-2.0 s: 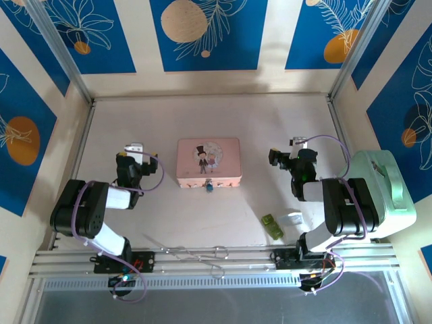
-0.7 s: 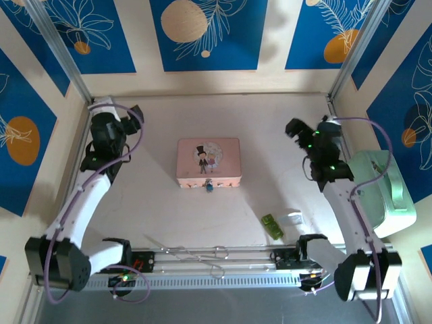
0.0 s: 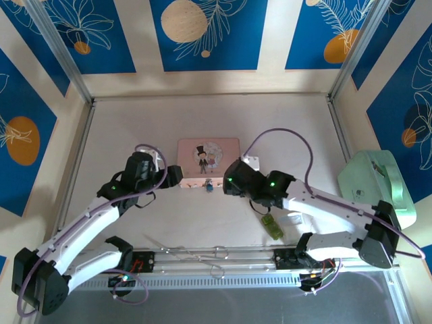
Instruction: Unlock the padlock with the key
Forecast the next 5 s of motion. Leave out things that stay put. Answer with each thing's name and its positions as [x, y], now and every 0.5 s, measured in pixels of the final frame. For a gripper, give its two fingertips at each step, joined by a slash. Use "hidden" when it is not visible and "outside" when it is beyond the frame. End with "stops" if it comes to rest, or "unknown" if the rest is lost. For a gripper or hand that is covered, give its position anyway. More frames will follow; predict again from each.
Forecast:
robot's left gripper: [165, 174]/[180, 171] [172, 178]/[184, 175] [172, 174]/[182, 171] [174, 174]/[184, 170] [175, 173]/[184, 169] [175, 173]/[184, 169] [175, 173]/[184, 169] [175, 172]/[184, 169] [175, 172]/[184, 169] [168, 177]/[180, 173] [186, 199]/[196, 195]
robot's right gripper: [231, 182]/[251, 182] [204, 190]/[228, 188] [200, 189]/[220, 186] [201, 188]/[218, 186] [205, 186]/[218, 185] [206, 185]/[216, 184] [208, 184]/[218, 184] [208, 184]/[216, 183] [210, 184]/[215, 184] [208, 186]/[212, 186] [208, 187]/[212, 187]

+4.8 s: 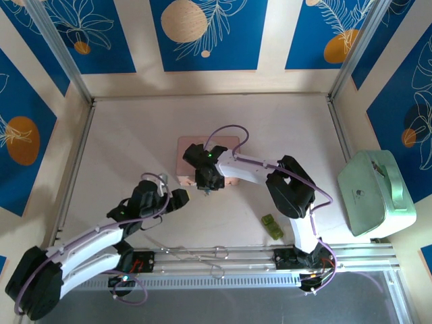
robot's left gripper: [178, 200]/[188, 195] [195, 198]/[203, 195] [203, 193]/[209, 191] [206, 191]/[210, 190] [209, 190]/[211, 189] [211, 189]/[212, 188] [210, 188]/[211, 187] [210, 187]/[211, 186] [209, 186]/[210, 185] [207, 185]/[210, 183] [202, 183]/[206, 179]
robot's right gripper: [207, 187]/[211, 187] [207, 187]/[211, 187] [206, 185]/[210, 185] [206, 185]/[210, 185] [204, 185]/[214, 186] [206, 182]/[221, 185] [206, 179]/[217, 183] [206, 175]/[214, 180] [206, 175]/[210, 177] stops

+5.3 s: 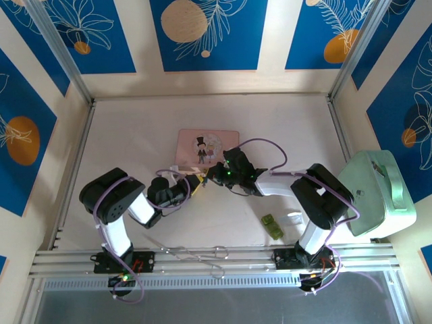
robot's left gripper: [199, 183]/[201, 178] [200, 181]/[202, 177] [202, 179]/[203, 176] [204, 178]/[204, 177] [204, 177]/[204, 177] stops

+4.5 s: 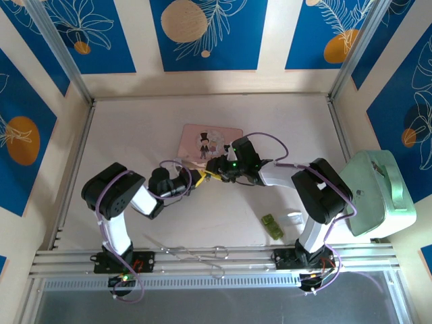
robot's right gripper: [207, 170]/[212, 174] [205, 170]/[210, 174] [205, 171]/[210, 174] [207, 172]/[209, 174] [207, 171]/[208, 171] [208, 170]/[208, 170] [209, 170]/[209, 170] [210, 169]/[210, 170] [211, 171]/[216, 176] [221, 168]/[227, 172] [212, 192]/[220, 197]

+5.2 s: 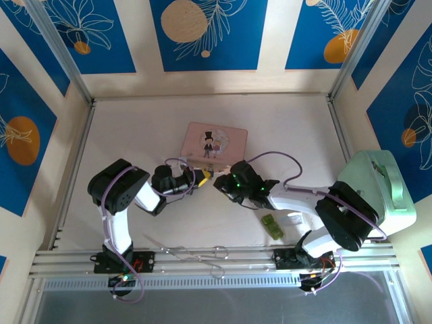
robot's right gripper: [217, 185]/[224, 190] [213, 171]/[218, 176] [211, 169]/[215, 174] [209, 168]/[213, 172] [209, 168]/[211, 170] [210, 168]/[210, 168] stops

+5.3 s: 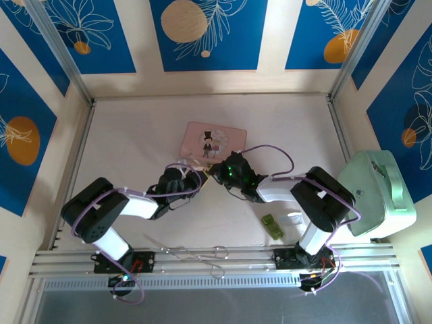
small blue padlock: [207, 172] [207, 171] hidden [209, 175] [210, 178] [211, 180] hidden hidden [211, 181] stops
robot's left gripper: [207, 178]/[208, 176] [207, 177]/[207, 177] [208, 181]/[210, 180] [184, 157]/[197, 154] [174, 153]/[187, 149] [176, 161]/[187, 158] [176, 162]/[186, 159] [176, 163]/[185, 160] stops
robot's right gripper: [211, 171]/[211, 171] [210, 171]/[210, 171] [214, 174]/[214, 174] [212, 175]/[212, 175] [212, 179]/[212, 179] [215, 180]/[215, 180] [216, 188]/[226, 188] [230, 189]/[230, 189] [222, 186]/[222, 186] stops

